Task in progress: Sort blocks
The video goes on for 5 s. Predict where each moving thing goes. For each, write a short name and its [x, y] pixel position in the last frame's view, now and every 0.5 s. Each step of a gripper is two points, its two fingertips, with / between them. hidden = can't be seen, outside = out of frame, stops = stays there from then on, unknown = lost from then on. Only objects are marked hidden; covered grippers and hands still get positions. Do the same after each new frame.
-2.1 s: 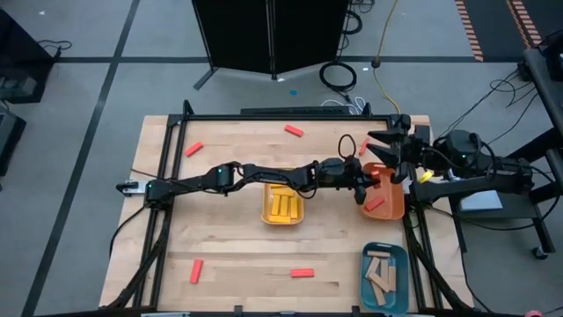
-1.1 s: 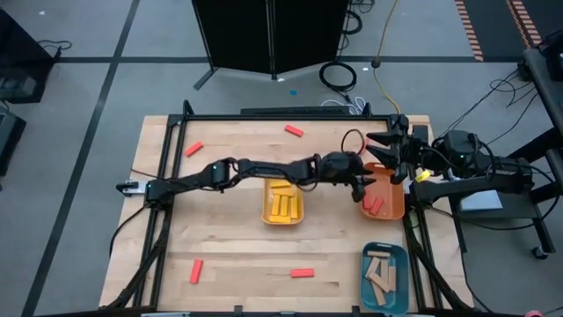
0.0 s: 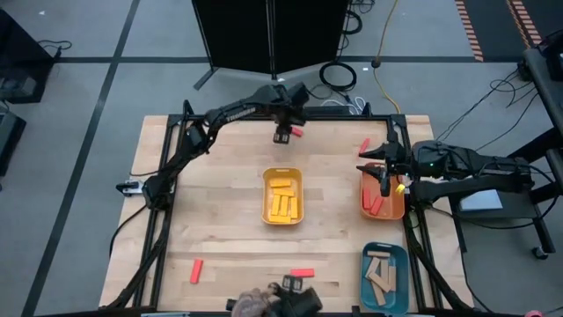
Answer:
red block: [294, 130] [294, 131] [294, 131] [295, 132] [296, 132] [296, 132] [301, 135] [311, 141] [333, 155] [372, 180] [381, 187]
robot's left gripper: [290, 124]/[288, 131] [288, 122]/[287, 129] [287, 118]/[285, 125] [292, 126]/[289, 132] [291, 127]/[289, 133] [290, 127]/[288, 132] [289, 128]/[287, 132] [297, 127]/[295, 131] [326, 156]/[323, 160] [371, 177]/[370, 182] [378, 187]/[379, 192]
robot's right gripper: [357, 166]/[359, 156] [340, 167]/[342, 158] [325, 166]/[329, 157] [321, 166]/[325, 158] [321, 167]/[324, 159] [321, 167]/[324, 159] [329, 170]/[332, 163] [345, 163]/[347, 156] [363, 158]/[363, 150] [370, 153]/[370, 145] [374, 150]/[373, 141]

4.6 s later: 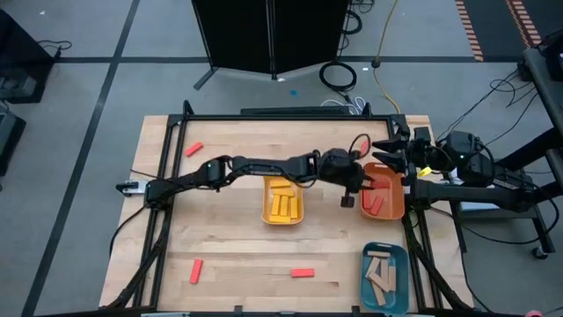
red block: [380, 185] [382, 187] [383, 188] [383, 191] [385, 198] [387, 205] stops
robot's left gripper: [374, 181]/[374, 186] [378, 187]/[378, 192] [377, 184]/[378, 189] [377, 180]/[378, 191] [378, 179]/[378, 194] [351, 189]/[349, 203] [302, 179]/[300, 194] [266, 130]/[270, 145] [213, 130]/[223, 140] [191, 145]/[201, 152] [192, 144]/[201, 152]
robot's right gripper: [371, 153]/[371, 145] [374, 149]/[374, 139] [374, 145]/[375, 135] [375, 143]/[375, 134] [375, 143]/[375, 134] [374, 146]/[374, 137] [368, 152]/[369, 142] [341, 168]/[341, 159] [329, 177]/[328, 168] stops

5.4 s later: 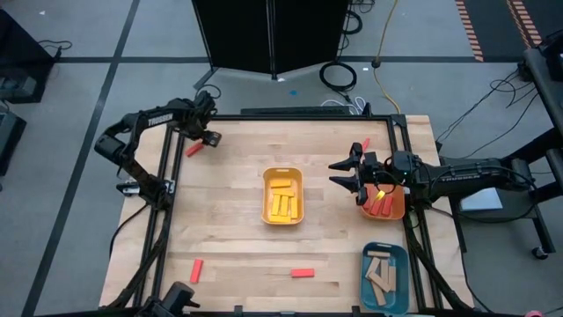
red block: [194, 149] [194, 149] [194, 149] [206, 150] [217, 151] [228, 151] stops
robot's left gripper: [197, 139]/[206, 143] [195, 142]/[205, 143] [194, 142]/[203, 142] [197, 143]/[197, 143] [211, 145]/[211, 145] [242, 146]/[242, 146] [251, 135]/[251, 135] [236, 146]/[239, 150] [233, 143]/[237, 151] [234, 147]/[237, 155] [232, 143]/[235, 151]
robot's right gripper: [329, 177]/[328, 167] [330, 179]/[328, 169] [330, 181]/[329, 171] [334, 186]/[330, 175] [339, 191]/[334, 181] [341, 192]/[336, 181] [343, 193]/[337, 183] [340, 192]/[336, 182] stops

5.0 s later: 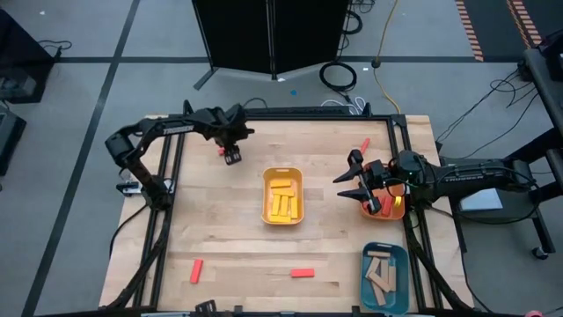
red block: [227, 150] [229, 151] [232, 152] [245, 155] [298, 166] [352, 178] [374, 186] [377, 188] [375, 197] [373, 205] [373, 205]
robot's left gripper: [232, 143]/[235, 151] [231, 145]/[233, 154] [232, 148]/[233, 153] [256, 150]/[256, 153] [312, 135]/[313, 138] [353, 176]/[354, 179] [380, 187]/[380, 191] [378, 182]/[379, 190] [376, 177]/[378, 189] [367, 154]/[371, 164] [335, 139]/[341, 146]
robot's right gripper: [337, 192]/[333, 182] [337, 193]/[333, 182] [337, 193]/[333, 182] [337, 193]/[333, 182] [340, 190]/[336, 179] [343, 190]/[338, 178] [344, 190]/[339, 179] [346, 190]/[341, 179] [346, 189]/[342, 178] [353, 187]/[348, 176] [352, 184]/[347, 173]

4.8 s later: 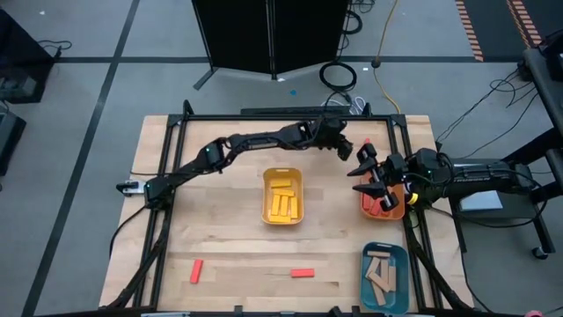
red block: [196, 270] [196, 270] [196, 270] [196, 270] hidden hidden hidden hidden hidden [279, 191] [328, 176]
robot's left gripper: [346, 137]/[352, 144] [306, 136]/[311, 145] [262, 178]/[264, 191] [190, 240]/[201, 247] [186, 265]/[198, 271] [191, 267]/[203, 272] [195, 267]/[206, 271] [197, 269]/[202, 272] [220, 246]/[223, 249] [279, 186]/[281, 188] [335, 163]/[336, 165]

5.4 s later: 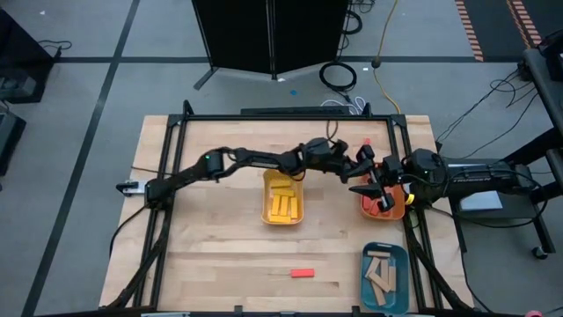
red block: [365, 171] [376, 179] [377, 181] stops
robot's left gripper: [366, 168]/[367, 170] [376, 176]/[377, 178] [376, 179]/[377, 182] [376, 179]/[377, 185] [369, 161]/[372, 166] [362, 149]/[365, 154] [341, 127]/[345, 133] [307, 128]/[311, 134] [280, 151]/[282, 158] stops
robot's right gripper: [349, 188]/[344, 177] [351, 188]/[346, 177] [350, 188]/[346, 176] [349, 189]/[345, 178] [349, 189]/[345, 178] [347, 158]/[347, 149] [364, 118]/[371, 114] [358, 124]/[367, 122] [361, 143]/[370, 143] stops

